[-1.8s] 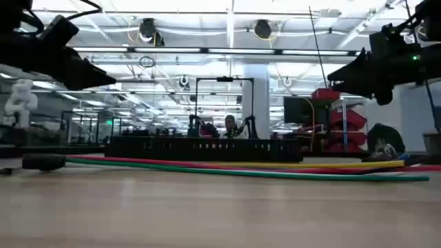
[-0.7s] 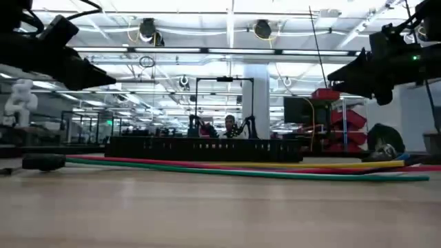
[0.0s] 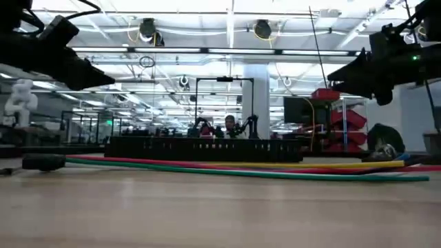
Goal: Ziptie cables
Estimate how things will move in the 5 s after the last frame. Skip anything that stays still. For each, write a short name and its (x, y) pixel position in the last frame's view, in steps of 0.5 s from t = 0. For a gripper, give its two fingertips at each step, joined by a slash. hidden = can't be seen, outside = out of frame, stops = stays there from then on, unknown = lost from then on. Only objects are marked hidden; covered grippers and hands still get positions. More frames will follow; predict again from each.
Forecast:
left gripper: (105, 72)/(115, 81) (104, 72)/(114, 82) (118, 72)/(118, 74) (118, 49)/(111, 66) (120, 65)/(106, 79) (115, 74)/(99, 84) (126, 59)/(118, 79) (120, 81)/(124, 99) (60, 128)/(45, 140) (22, 161)/(18, 160) (18, 169)/(21, 164)
right gripper: (327, 77)/(331, 87) (327, 77)/(331, 87) (327, 82)/(330, 84) (325, 74)/(329, 82) (325, 102)/(329, 107) (323, 99)/(329, 107) (307, 92)/(312, 101) (269, 86)/(273, 95) (257, 100)/(262, 110) (254, 106)/(259, 116) (256, 109)/(261, 118)

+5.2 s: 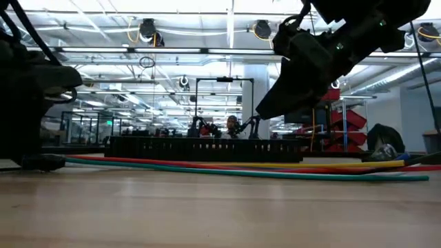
black zip tie: (8, 169) (63, 128) (93, 112) (122, 95) (147, 83) (156, 85) (167, 90) hidden hidden hidden hidden
left gripper: (23, 167)/(24, 165) (87, 124)/(90, 122) (116, 99)/(119, 97) (145, 75)/(148, 73) (169, 54)/(172, 52) (168, 48)/(171, 46) (164, 29)/(168, 26) (167, 39)/(172, 32) (209, 35)/(212, 29) (213, 28)/(216, 24) (218, 22)/(221, 18)
right gripper: (256, 110)/(262, 118) (247, 96)/(252, 104) (218, 82)/(224, 92) (189, 68)/(196, 81) (165, 57)/(172, 71) (161, 60)/(165, 68) (161, 71)/(162, 75) (225, 7)/(227, 10) (223, 14)/(225, 17) stops

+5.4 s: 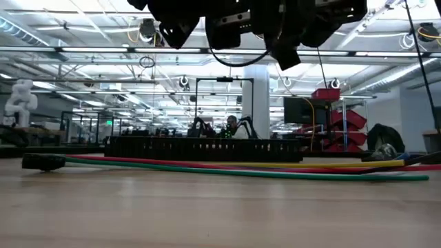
black zip tie: hidden hidden hidden hidden hidden hidden hidden hidden hidden (224, 54) (189, 54)
left gripper: (221, 17)/(224, 14) (222, 18)/(224, 16) (223, 15)/(226, 13) (223, 13)/(226, 11) (217, 18)/(222, 25) (216, 28)/(222, 41) (226, 37)/(229, 43) (231, 30)/(233, 33) (230, 23)/(232, 25) (222, 50)/(224, 48) (185, 56)/(187, 52)
right gripper: (227, 14)/(229, 17) (229, 13)/(231, 15) (228, 8)/(230, 11) (229, 9)/(231, 11) (230, 12)/(232, 15) (231, 18)/(233, 20) (233, 20)/(235, 23) (235, 22)/(237, 25) (233, 22)/(236, 25) (230, 18)/(235, 22) (220, 29)/(223, 33)

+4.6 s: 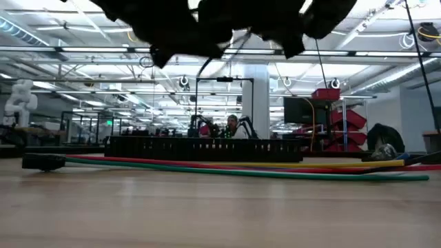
multicolored cable bundle: (238, 168) (238, 168) (238, 168) (238, 168) (248, 168) (276, 165) (265, 158) (255, 159) (245, 161) (240, 165) (240, 165)
black zip tie: (224, 54) (180, 54) (116, 61) (98, 73) (91, 77) (98, 79) (108, 91) (123, 96) (138, 102) (129, 134) (132, 132)
left gripper: (220, 57)/(223, 54) (176, 56)/(178, 52) (114, 55)/(116, 51) (95, 68)/(97, 64) (89, 72)/(91, 68) (95, 72)/(98, 68) (108, 85)/(111, 81) (124, 89)/(126, 85) (140, 92)/(142, 89) (138, 125)/(140, 122) (139, 129)/(141, 125)
right gripper: (229, 17)/(235, 21) (217, 32)/(220, 37) (220, 72)/(218, 80) (139, 138)/(144, 139) (142, 166)/(146, 161) (178, 154)/(181, 152) (171, 125)/(174, 125) (165, 119)/(168, 120) (159, 112)/(163, 114) (154, 99)/(158, 103) (164, 116)/(170, 122)

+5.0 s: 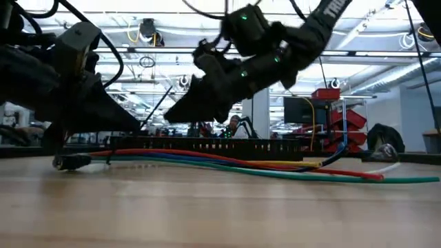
black zip tie: (132, 132) (134, 134) (136, 136) (142, 131) (178, 149) (200, 147) (222, 145) (240, 143) (252, 142) (264, 141) (265, 141)
left gripper: (139, 129)/(141, 125) (143, 127)/(145, 123) (147, 126)/(149, 122) (150, 116)/(153, 111) (154, 96)/(151, 106) (124, 123)/(124, 126) (93, 151)/(98, 147) (99, 154)/(106, 146) (160, 121)/(166, 113) (221, 88)/(226, 80) (248, 98)/(253, 92)
right gripper: (164, 116)/(170, 122) (167, 118)/(172, 123) (169, 120)/(173, 124) (178, 120)/(181, 123) (218, 129)/(221, 132) (237, 122)/(241, 125) (255, 115)/(260, 117) (271, 109)/(277, 111) (284, 105)/(289, 107) (296, 101)/(302, 103) (297, 101)/(303, 103)

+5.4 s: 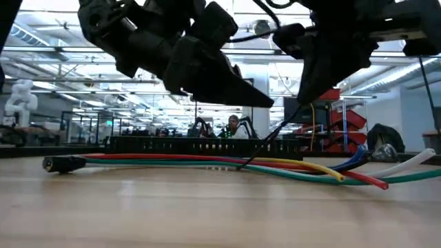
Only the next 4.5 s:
multicolored cable bundle: (247, 165) (247, 165) (247, 165) (247, 165) (240, 164) (248, 161) (247, 163) (243, 161) (238, 158) (240, 158)
black zip tie: (267, 141) (261, 138) (259, 139) (257, 142) (256, 142) (259, 135) (266, 128) (270, 115) (271, 103) (272, 105)
left gripper: (270, 106)/(274, 102) (274, 108)/(277, 104) (276, 125)/(280, 121) (279, 134)/(282, 130) (277, 135)/(280, 131) (282, 122)/(284, 118) (280, 125)/(283, 121) (281, 118)/(283, 114) (283, 103)/(285, 99) (285, 104)/(287, 100)
right gripper: (298, 102)/(304, 104) (285, 98)/(290, 101) (281, 97)/(286, 101) (278, 98)/(284, 102) (274, 98)/(280, 101) (272, 87)/(278, 91) (297, 96)/(305, 102) (304, 96)/(312, 103) (287, 85)/(292, 90) (277, 78)/(280, 82)

